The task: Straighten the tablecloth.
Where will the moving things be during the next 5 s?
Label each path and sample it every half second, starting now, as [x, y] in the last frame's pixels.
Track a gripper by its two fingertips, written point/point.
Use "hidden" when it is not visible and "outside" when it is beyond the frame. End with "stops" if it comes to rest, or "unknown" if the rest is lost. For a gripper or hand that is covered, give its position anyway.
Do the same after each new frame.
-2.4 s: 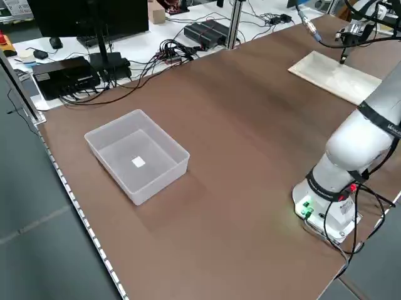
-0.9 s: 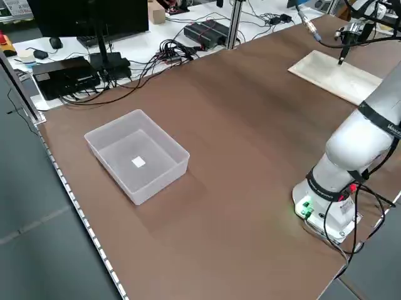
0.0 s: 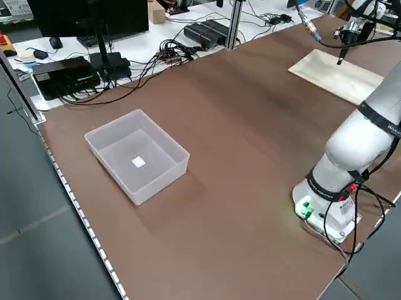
robot's right gripper: [339, 65]/[339, 65] [338, 64]/[338, 64] [337, 64]/[337, 64] [337, 64]/[337, 63] [336, 63]/[337, 62] [336, 62]/[337, 61] [336, 62]/[336, 62] [336, 62]/[336, 62] [335, 59]/[335, 59] stops

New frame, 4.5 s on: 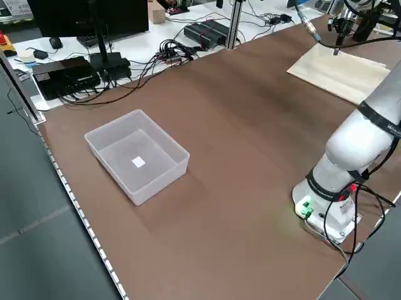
cream tablecloth: [338, 73] [337, 73] [335, 73] [334, 75] [334, 76] [335, 78] [334, 81] [333, 83] [332, 84] [331, 86] [328, 88]
robot's right gripper: [336, 55]/[336, 55] [335, 57]/[335, 56] [333, 57]/[333, 57] [328, 60]/[328, 59] [323, 59]/[323, 59] [314, 67]/[314, 67] [306, 73]/[306, 73] [298, 75]/[298, 75] [291, 74]/[291, 74] [288, 77]/[288, 77] [284, 81]/[284, 80]

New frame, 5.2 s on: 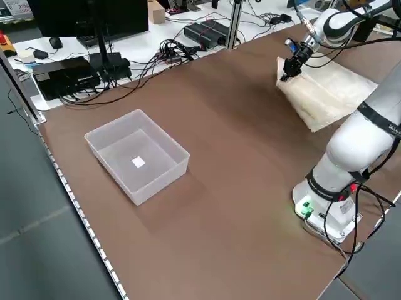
cream tablecloth: [326, 89] [322, 90] [318, 90] [315, 91] stops
robot's left gripper: [235, 3]/[215, 7] [235, 3]/[215, 7] [235, 3]/[215, 7] [235, 3]/[214, 7] [235, 3]/[214, 7] [232, 1]/[211, 6] [228, 0]/[207, 5] [233, 2]/[212, 6] [232, 5]/[212, 9] stops
robot's right gripper: [284, 82]/[282, 81] [287, 81]/[280, 74] [286, 78]/[278, 69] [283, 73]/[274, 63] [284, 59]/[276, 54] [298, 32]/[291, 33] [314, 12]/[306, 13] outside outside outside outside

